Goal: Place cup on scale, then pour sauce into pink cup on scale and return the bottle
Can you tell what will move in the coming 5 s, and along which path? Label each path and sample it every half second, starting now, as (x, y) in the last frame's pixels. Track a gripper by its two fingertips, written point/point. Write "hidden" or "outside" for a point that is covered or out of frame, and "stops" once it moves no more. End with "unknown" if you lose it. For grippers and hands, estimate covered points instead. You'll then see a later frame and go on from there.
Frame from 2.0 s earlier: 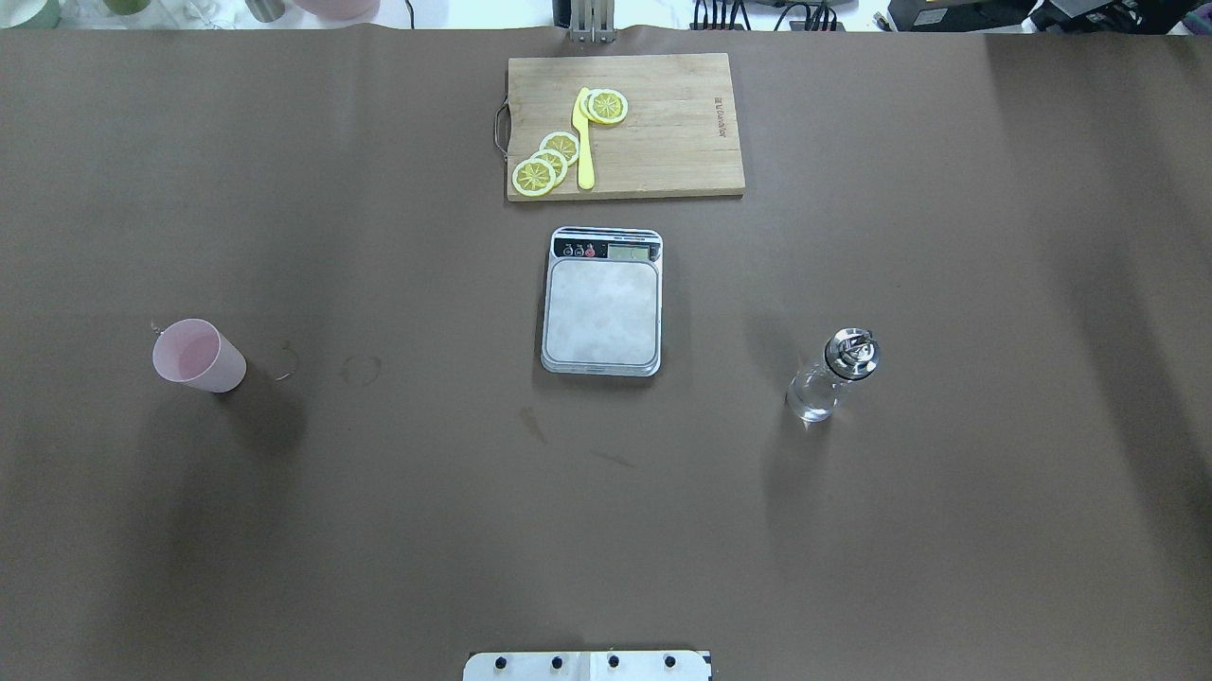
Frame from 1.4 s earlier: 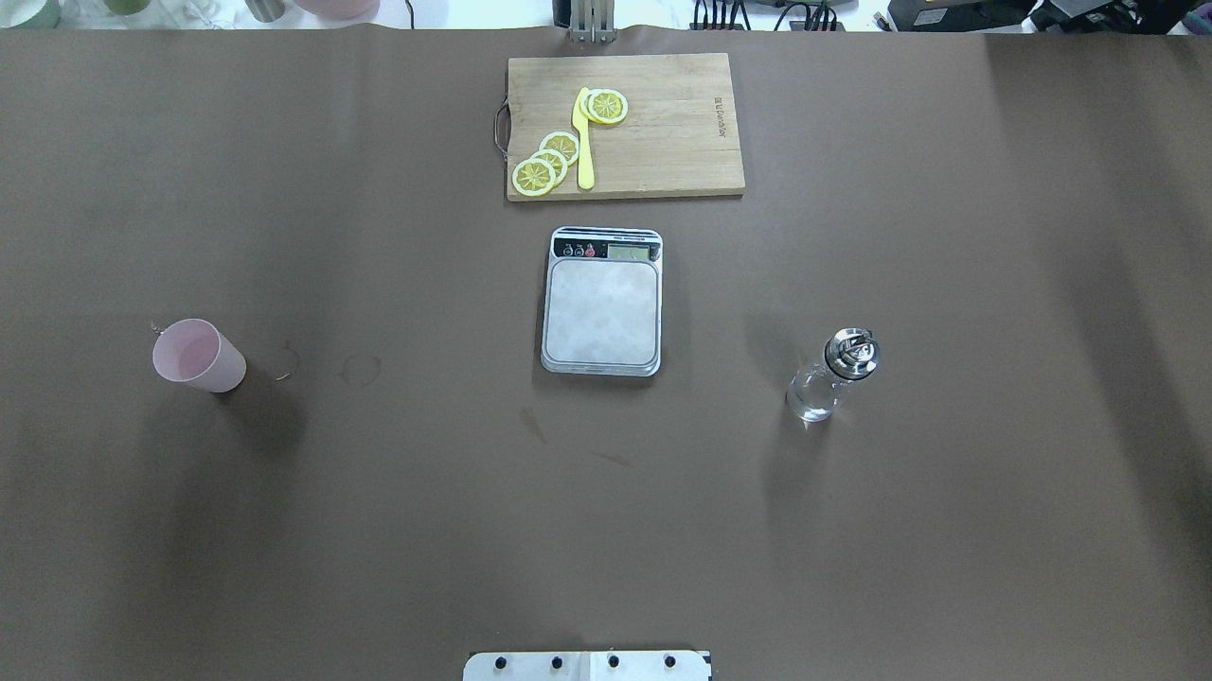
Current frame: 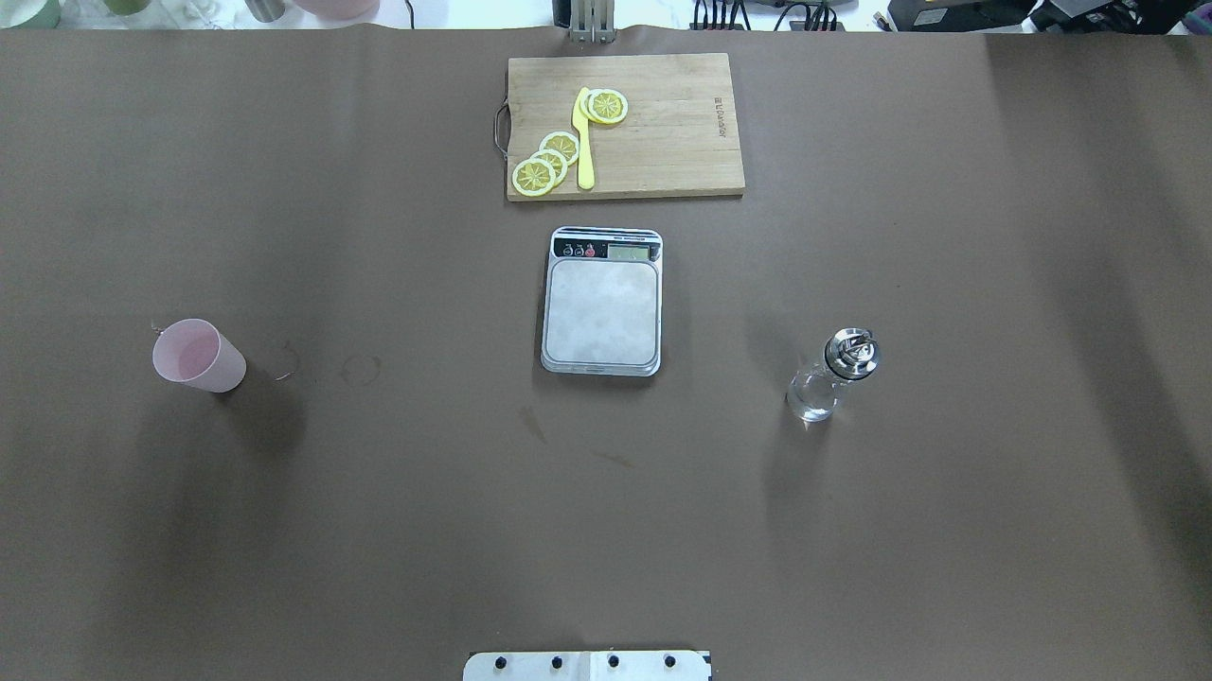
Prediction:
pink plastic cup: (199, 356) (199, 356) (199, 356) (199, 356) (199, 356) (199, 356) (199, 356) (199, 356) (202, 356) (297, 273) (526, 295)
robot's left gripper: outside outside outside outside (111, 265)/(186, 259) (111, 305)/(184, 299) (128, 337)/(196, 333) (144, 356)/(198, 354) (171, 357)/(174, 357) (270, 286)/(272, 285) (500, 307)/(502, 306)

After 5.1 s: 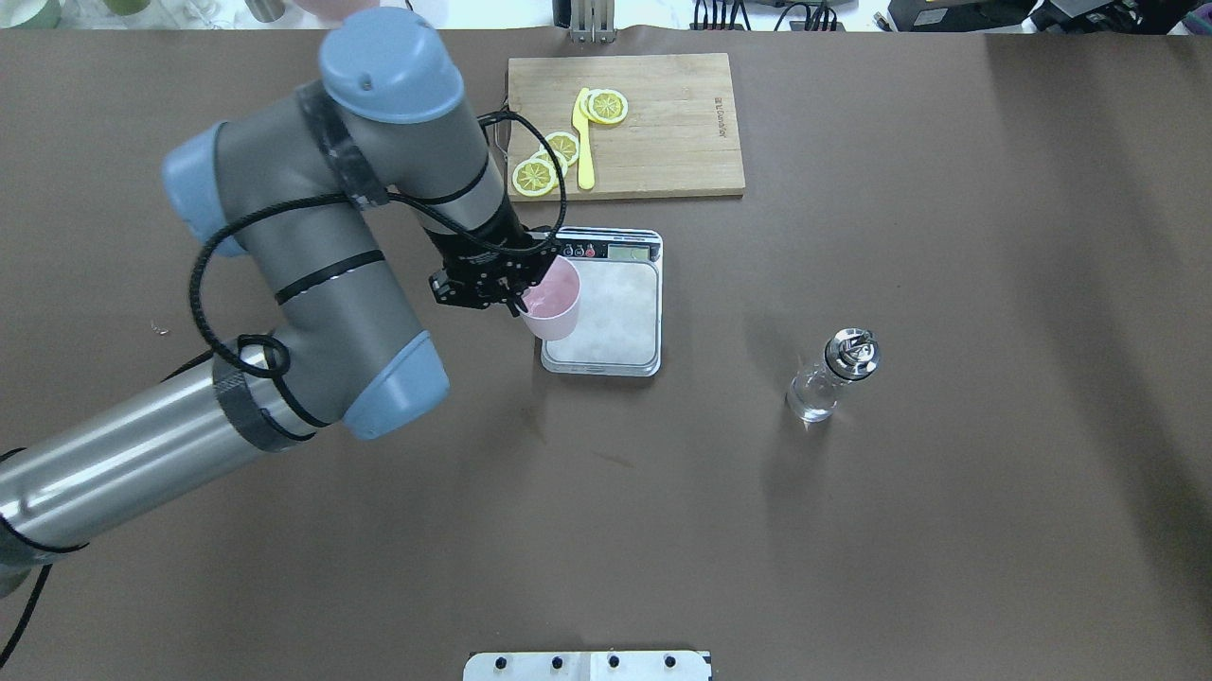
pink plastic cup: (549, 297) (583, 289) (615, 282) (610, 284) stops
robot's left gripper: (512, 308)/(514, 307) (567, 304)/(568, 303) (585, 293)/(587, 292) (579, 297)/(581, 296) (552, 300)/(588, 283) (470, 285)/(540, 250) (382, 277)/(455, 243) (353, 274)/(426, 242) (332, 277)/(406, 245) (328, 277)/(403, 245) (319, 278)/(394, 248)
robot's right gripper: outside outside outside outside outside outside (1131, 228)/(1202, 205) (1100, 282)/(1171, 259) (1046, 310)/(1126, 296) (974, 369)/(1056, 357) (932, 424)/(1013, 404)

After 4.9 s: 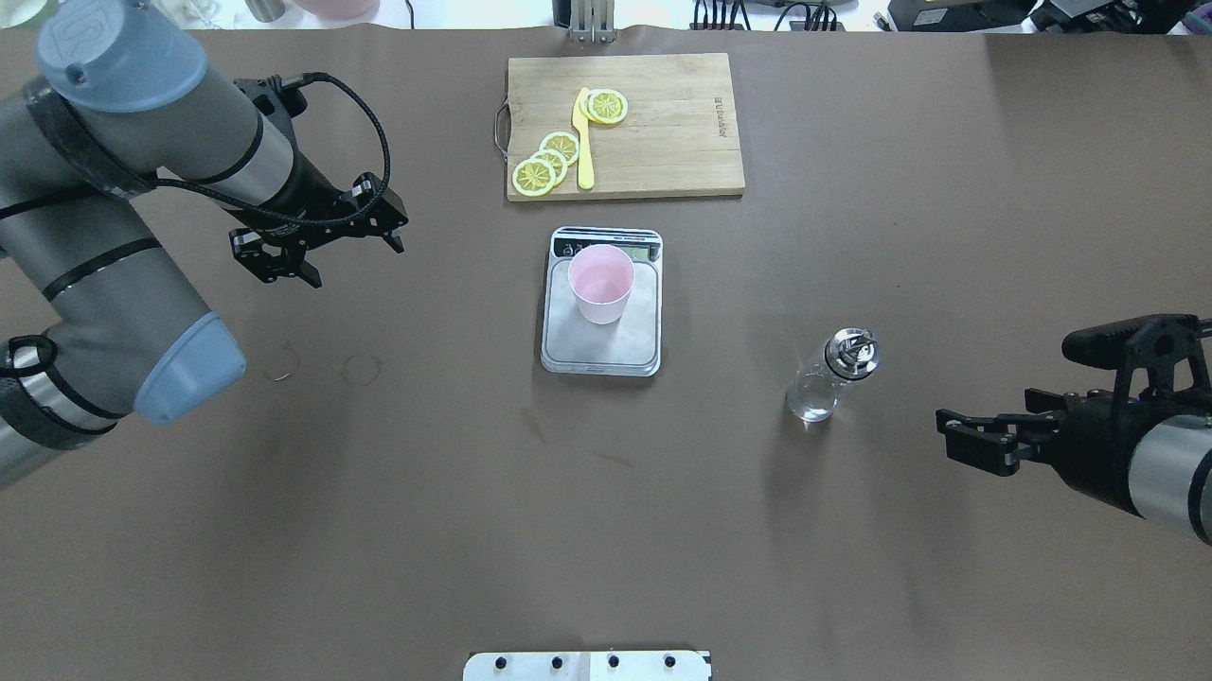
robot's right gripper: (938, 418)/(1020, 399) (890, 431)/(967, 410) (833, 434)/(906, 411) (821, 425)/(892, 401) (810, 421)/(879, 392) (810, 406)/(879, 377) (794, 388)/(862, 359) (797, 384)/(864, 355) (798, 383)/(863, 355) (791, 379)/(855, 352) (789, 374)/(845, 350)

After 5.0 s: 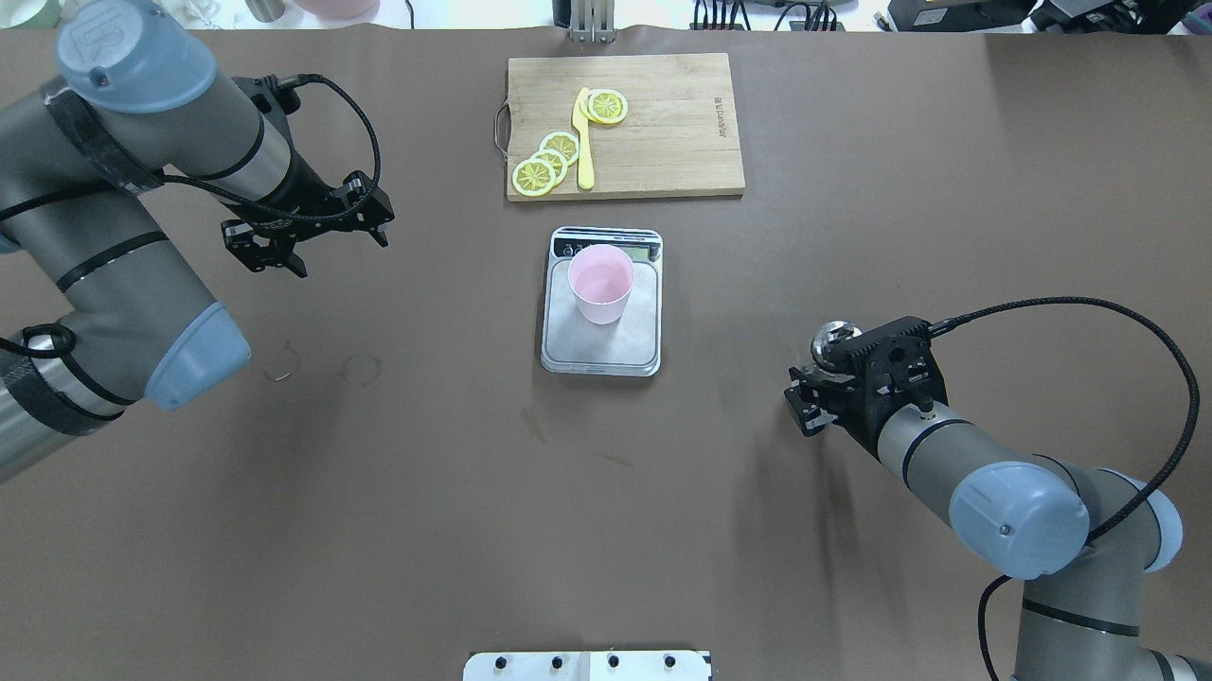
glass sauce bottle with metal spout: (824, 369) (813, 308) (797, 255) (776, 236) (755, 227) (748, 216) (746, 204) (744, 194) (743, 189) (741, 191) (744, 208)
robot's left gripper: (307, 269)/(381, 242) (306, 266)/(380, 239) (244, 217)/(322, 199) (101, 186)/(184, 189) (41, 179)/(124, 189) (24, 181)/(107, 191) stops
robot's right gripper: (789, 371)/(842, 349) (796, 321)/(845, 297) (775, 272)/(824, 237) (753, 257)/(794, 214) (731, 237)/(758, 191) (742, 220)/(753, 174) (731, 217)/(733, 174) (734, 208)/(724, 165) (735, 204)/(722, 163) (729, 204)/(720, 162) (725, 222)/(736, 178)

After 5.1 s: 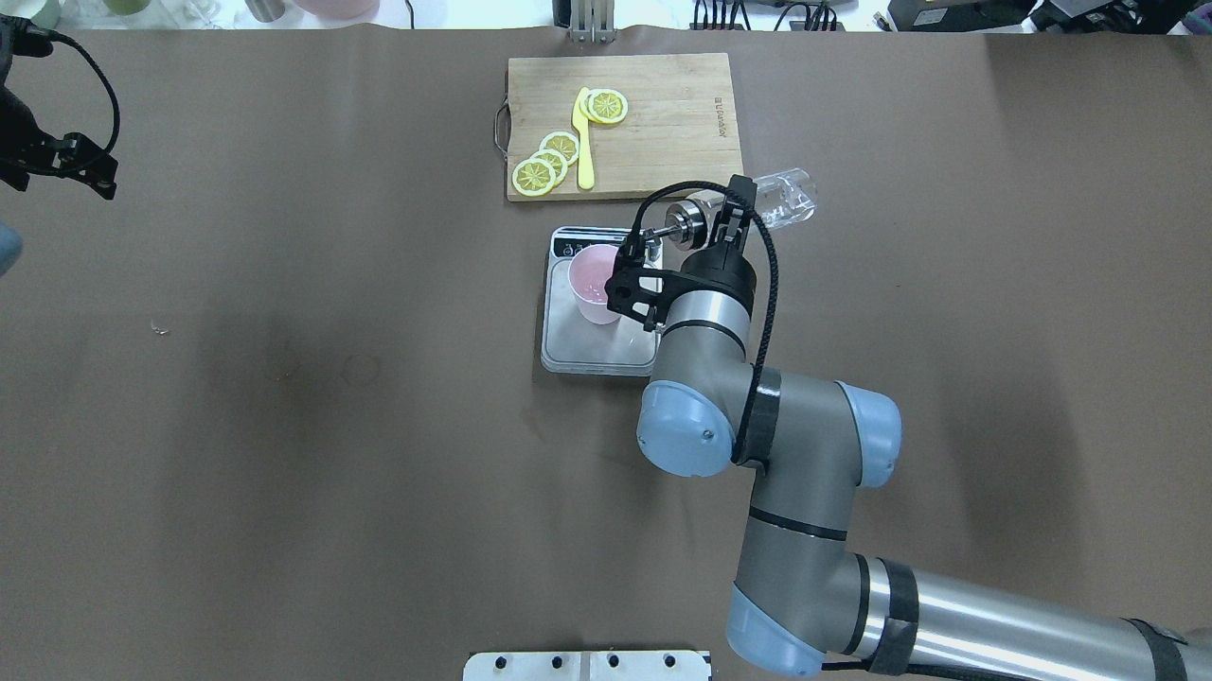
glass sauce bottle with metal spout: (744, 210) (775, 218) (820, 240) (862, 256) (874, 252) (848, 258) (837, 260) (832, 265) (829, 270) stops
robot's right gripper: (726, 222)/(740, 179) (759, 233)/(800, 192) (807, 251)/(862, 222) (828, 257)/(882, 243) (839, 252)/(891, 241) (817, 257)/(866, 247) (804, 257)/(853, 247) (802, 264)/(851, 254) (799, 267)/(848, 257) (798, 268)/(847, 258) (789, 272)/(859, 257)

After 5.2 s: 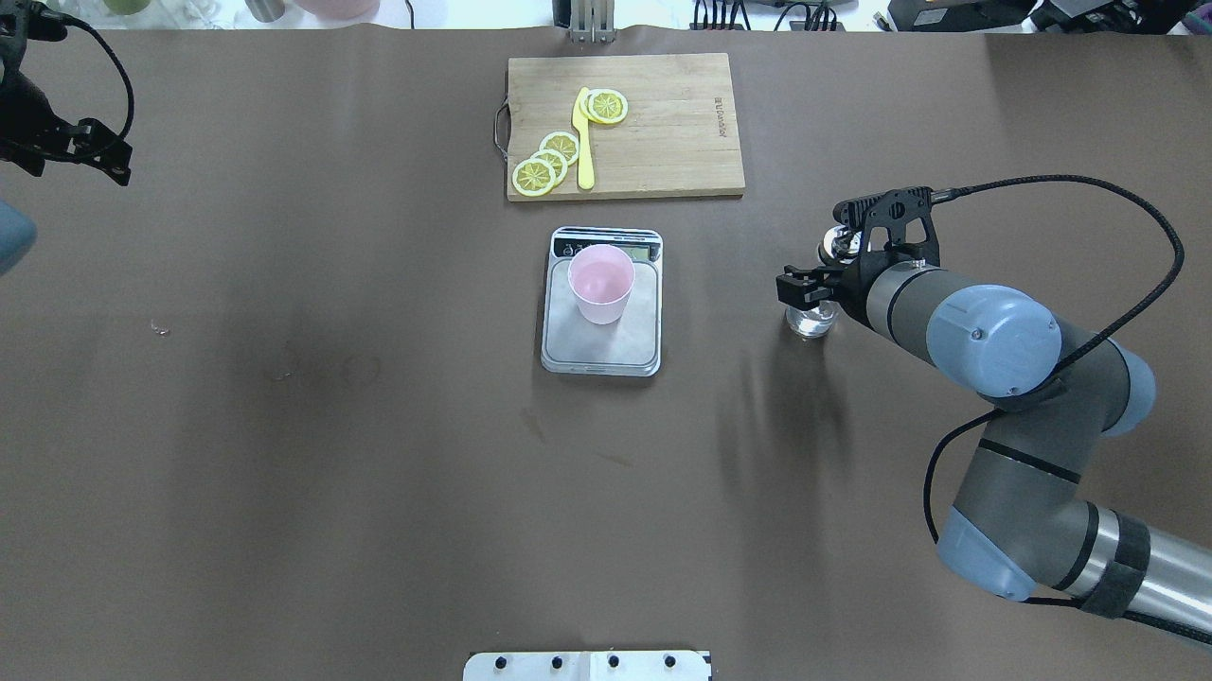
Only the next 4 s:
robot's left gripper: (43, 169)/(123, 179) (42, 169)/(122, 179) (42, 170)/(122, 180) (42, 171)/(121, 180) (43, 167)/(123, 177) (27, 151)/(109, 161) outside/(33, 130) outside outside
robot's right gripper: (787, 272)/(857, 256) (801, 280)/(872, 264) (841, 296)/(915, 280) (938, 251)/(1018, 243) (1081, 171)/(1164, 162) outside outside outside outside

